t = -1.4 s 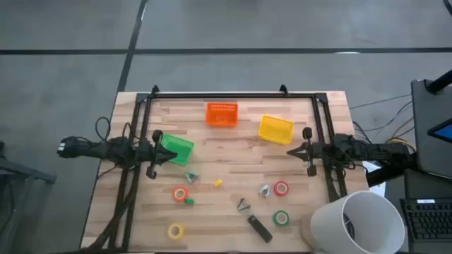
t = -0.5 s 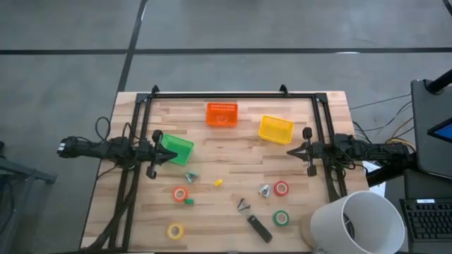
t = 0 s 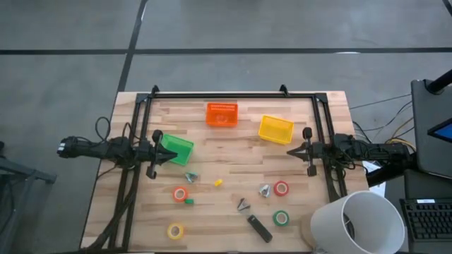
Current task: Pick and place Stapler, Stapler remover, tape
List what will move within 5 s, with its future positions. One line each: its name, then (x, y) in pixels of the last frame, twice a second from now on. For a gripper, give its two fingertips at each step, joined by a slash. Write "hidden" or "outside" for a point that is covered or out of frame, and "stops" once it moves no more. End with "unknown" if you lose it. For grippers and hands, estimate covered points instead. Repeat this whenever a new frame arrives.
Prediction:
red tape roll: (281, 188) (281, 188) (281, 188) (281, 188) (281, 188) (281, 188) (281, 188) (281, 188) (280, 183) (273, 162) hidden
robot's right gripper: (287, 153)/(287, 153) (288, 151)/(288, 151) (283, 156)/(283, 156) (277, 167)/(278, 163) (277, 183)/(279, 177) (282, 184)/(283, 180) (282, 185)/(284, 181) (282, 185)/(283, 183) (279, 182)/(279, 181) (274, 148)/(276, 147) (281, 127)/(283, 126)

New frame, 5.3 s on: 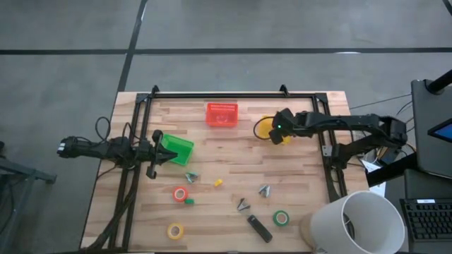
robot's right gripper: (282, 127)/(284, 126) (284, 130)/(286, 129) (284, 129)/(288, 126) (280, 132)/(286, 128) (274, 158)/(278, 151) (270, 192)/(272, 185) (278, 216)/(278, 210) (281, 219)/(281, 214) (281, 216)/(281, 211) stops

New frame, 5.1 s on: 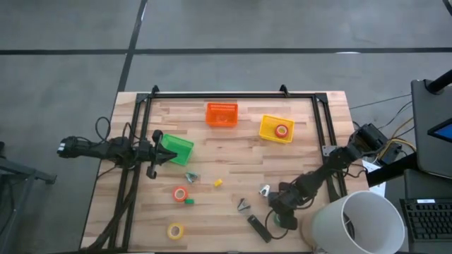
green tape roll: (281, 219) (274, 198) (270, 167) (273, 140) hidden hidden hidden hidden hidden (284, 129) (284, 129)
robot's right gripper: (280, 213)/(280, 211) (274, 198)/(274, 197) (271, 165)/(272, 164) (282, 127)/(283, 126) (287, 125)/(289, 124) (287, 128)/(289, 127) (287, 128)/(289, 127) (284, 130)/(291, 126) (266, 140)/(271, 134) (257, 176)/(257, 168) (258, 181)/(258, 175)

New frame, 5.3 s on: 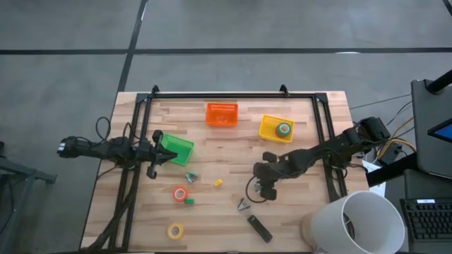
silver staple remover: (261, 186) (261, 186) (261, 186) hidden hidden (232, 116) hidden hidden hidden (226, 119) (226, 119)
robot's right gripper: (257, 182)/(257, 178) (258, 185)/(258, 181) (258, 183)/(258, 182) (255, 182)/(255, 182) (238, 151)/(238, 151) (231, 117)/(231, 117) (229, 112)/(229, 112) (228, 115)/(228, 115) (228, 116)/(229, 115) (223, 137)/(224, 132) (238, 188)/(237, 184)

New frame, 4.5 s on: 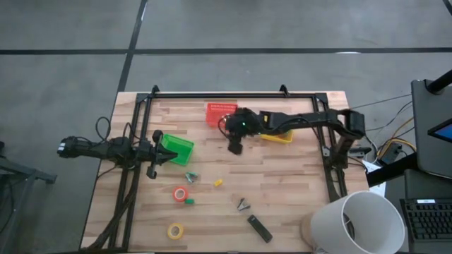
silver staple remover: (244, 205) (244, 205) (244, 205) (244, 205) (243, 205) (241, 204) (240, 202) (236, 198) (227, 175) (222, 138) (228, 120)
robot's right gripper: (223, 137)/(224, 132) (238, 188)/(237, 184) (240, 193)/(239, 190) (241, 201)/(240, 196) (241, 202)/(240, 198) (241, 201)/(241, 199) (241, 200)/(241, 200) (236, 193)/(236, 193) (227, 170)/(227, 170) (224, 133)/(224, 133) (233, 108)/(233, 108)

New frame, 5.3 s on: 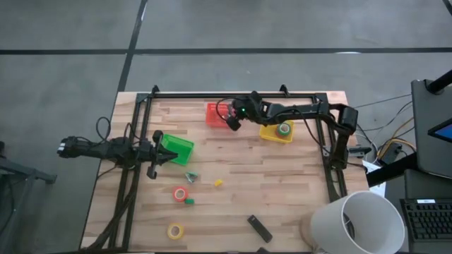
silver staple remover: (231, 110) (223, 113) (218, 115) stops
black stapler: (260, 229) (260, 229) (260, 229) (260, 229) (260, 229) (260, 229) (260, 229) (260, 229) (260, 229) (260, 228) (255, 218)
robot's right gripper: (235, 107)/(235, 107) (231, 112)/(231, 112) (225, 126)/(227, 122) (240, 172)/(240, 166) (255, 202)/(258, 196) (263, 217)/(267, 211) (259, 225)/(264, 219) (261, 227)/(266, 219) (259, 233)/(265, 225) (262, 239)/(267, 230) (258, 232)/(261, 227)

